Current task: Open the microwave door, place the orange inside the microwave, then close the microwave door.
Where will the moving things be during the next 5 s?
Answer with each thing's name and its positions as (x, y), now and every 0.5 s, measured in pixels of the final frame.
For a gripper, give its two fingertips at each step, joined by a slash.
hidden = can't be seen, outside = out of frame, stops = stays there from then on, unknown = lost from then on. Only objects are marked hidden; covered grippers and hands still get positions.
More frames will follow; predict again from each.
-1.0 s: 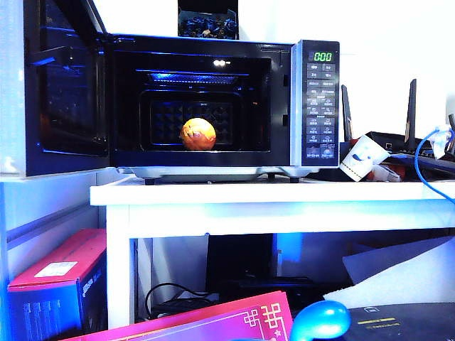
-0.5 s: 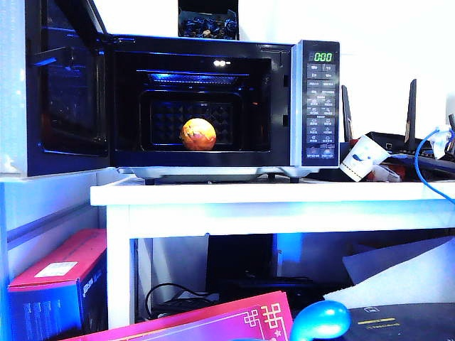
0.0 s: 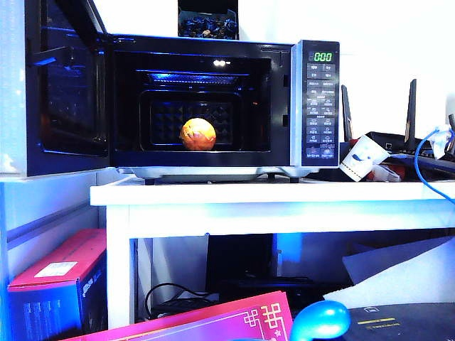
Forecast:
black microwave door: (60, 80) (86, 80) (157, 83) (191, 86) (200, 90) (200, 95) (200, 96) (200, 98) stops
robot's left gripper: outside outside (99, 14)/(99, 14) (133, 13)/(133, 13) (157, 25)/(157, 25) (179, 34)/(179, 34) (230, 44)/(230, 44) (230, 65)/(230, 65) (226, 63)/(226, 63) (206, 9)/(206, 9) outside

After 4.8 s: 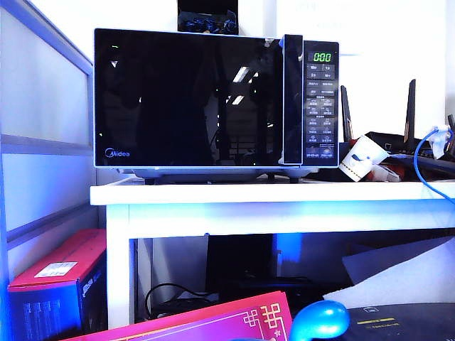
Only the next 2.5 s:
robot's right gripper: outside outside outside outside (426, 88)/(429, 88) (449, 181)/(452, 181)

